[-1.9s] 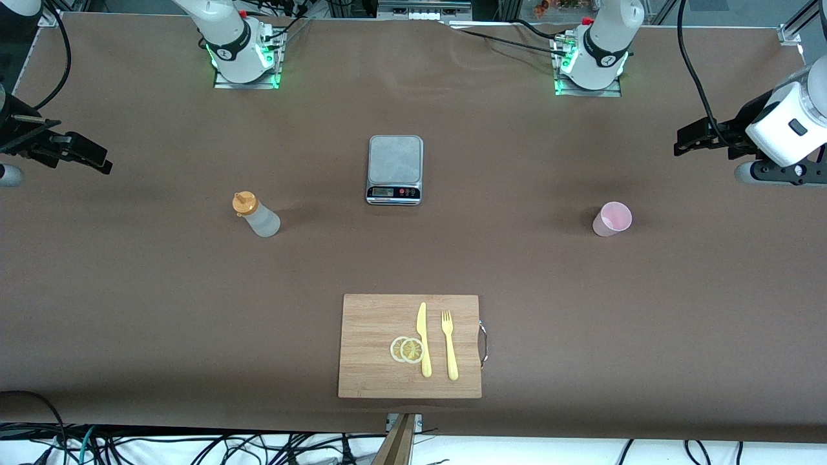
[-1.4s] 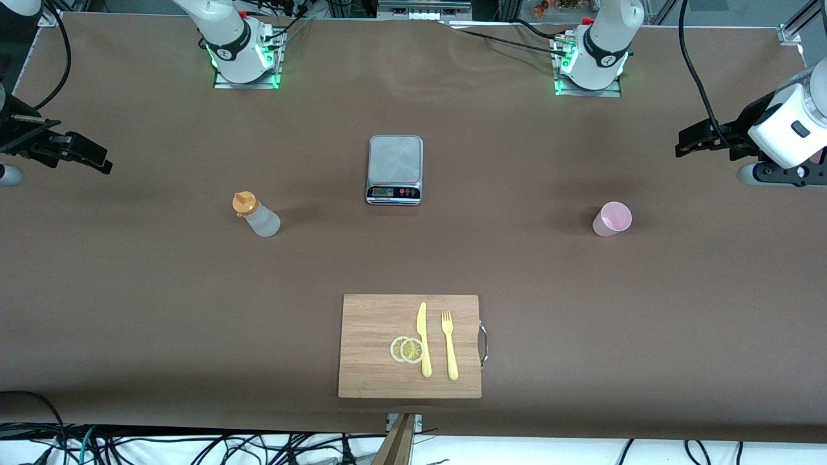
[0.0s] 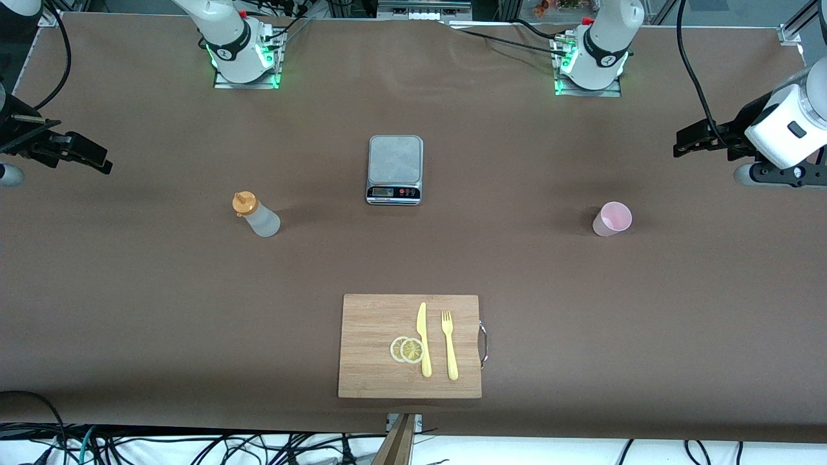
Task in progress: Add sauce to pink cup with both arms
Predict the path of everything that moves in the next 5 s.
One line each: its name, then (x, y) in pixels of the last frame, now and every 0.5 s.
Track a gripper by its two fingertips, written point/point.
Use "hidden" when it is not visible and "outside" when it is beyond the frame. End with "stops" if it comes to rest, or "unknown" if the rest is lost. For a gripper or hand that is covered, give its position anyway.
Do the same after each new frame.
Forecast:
pink cup: (612, 218) (612, 218) (612, 218) (612, 218) (612, 218) (612, 218) (612, 218) (612, 218) (613, 218) (596, 219) (560, 221)
robot's left gripper: (677, 152)/(726, 154) (677, 157)/(725, 159) (678, 193)/(722, 192) (648, 225)/(687, 225) (624, 225)/(660, 227) (616, 219)/(650, 221) (615, 218)/(648, 219) (615, 218)/(644, 219) (619, 218)/(634, 219) (629, 224)/(630, 224) (569, 221)/(571, 221)

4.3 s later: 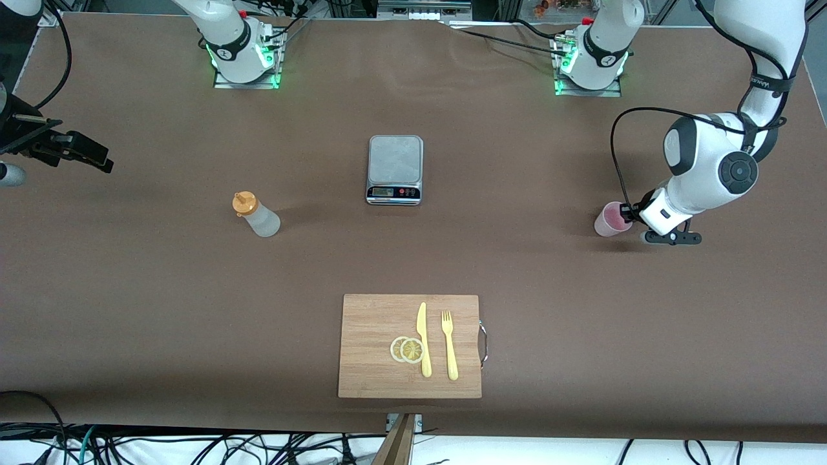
pink cup: (614, 218) (577, 220) hidden hidden hidden hidden hidden (390, 156) stops
robot's left gripper: (625, 219)/(628, 219) (617, 229)/(619, 229) (508, 196)/(509, 196) (439, 166)/(440, 166) (410, 163)/(411, 163) (404, 157)/(405, 157) (396, 154)/(412, 157) (402, 149)/(440, 151) (530, 173)/(575, 173) (655, 169)/(702, 171) (671, 159)/(719, 162)
robot's right gripper: (59, 162)/(108, 168) (59, 162)/(108, 168) (59, 162)/(108, 168) (59, 162)/(108, 168) (59, 162)/(108, 168) (63, 164)/(112, 170) (108, 194)/(149, 180) (152, 228)/(167, 195) (201, 239)/(203, 202) (230, 234)/(233, 201) (259, 228)/(258, 195)

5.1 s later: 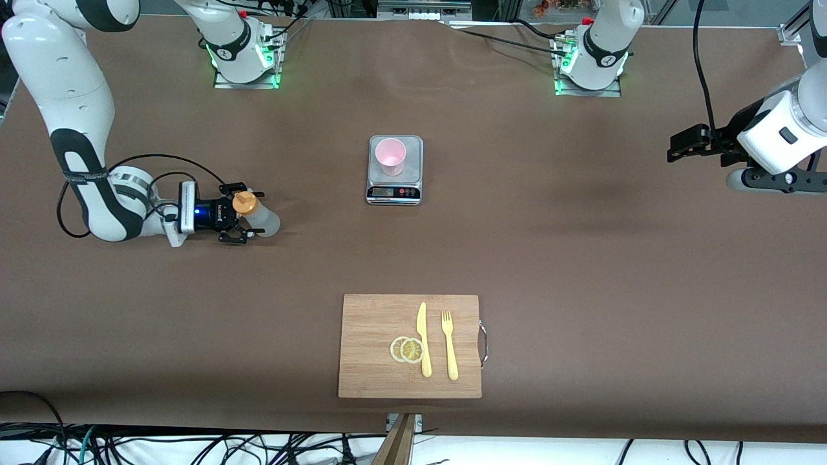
sauce bottle with orange cap: (257, 214) (258, 214) (262, 221) (284, 203) (305, 186) (316, 175) (328, 164) (337, 154) (341, 148) (342, 146) (341, 154)
robot's right gripper: (265, 228)/(264, 195) (273, 229)/(271, 200) (281, 224)/(280, 212) (292, 217)/(291, 207) (317, 187)/(316, 177) (327, 170)/(327, 160) (328, 167)/(327, 157) (330, 164)/(329, 154) (332, 158)/(332, 149) (332, 158)/(331, 148) (333, 165)/(333, 155)

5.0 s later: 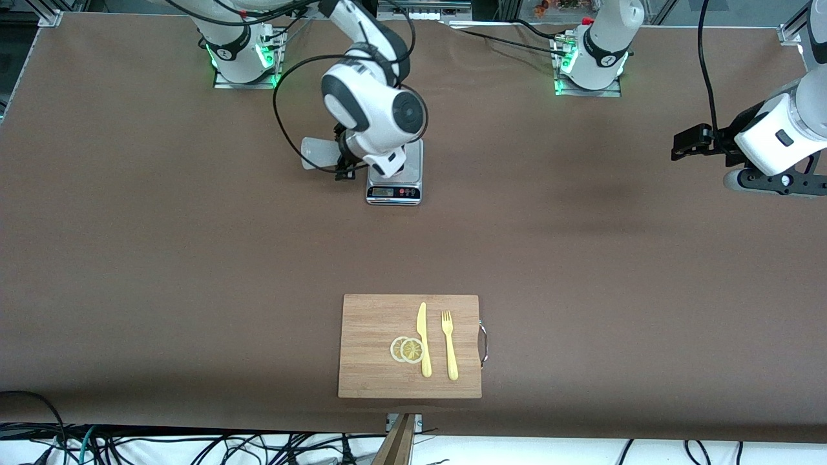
sauce bottle with orange cap: (341, 154) (331, 180) (265, 214) (229, 214) (222, 216) stops
robot's right gripper: (333, 164)/(333, 155) (325, 194)/(324, 184) (282, 220)/(281, 209) (245, 214)/(243, 204) (245, 219)/(244, 210) (242, 221)/(240, 203) (221, 228)/(218, 194) (186, 223)/(182, 189) (129, 220)/(135, 181) (106, 206)/(130, 173) (109, 199)/(152, 185)

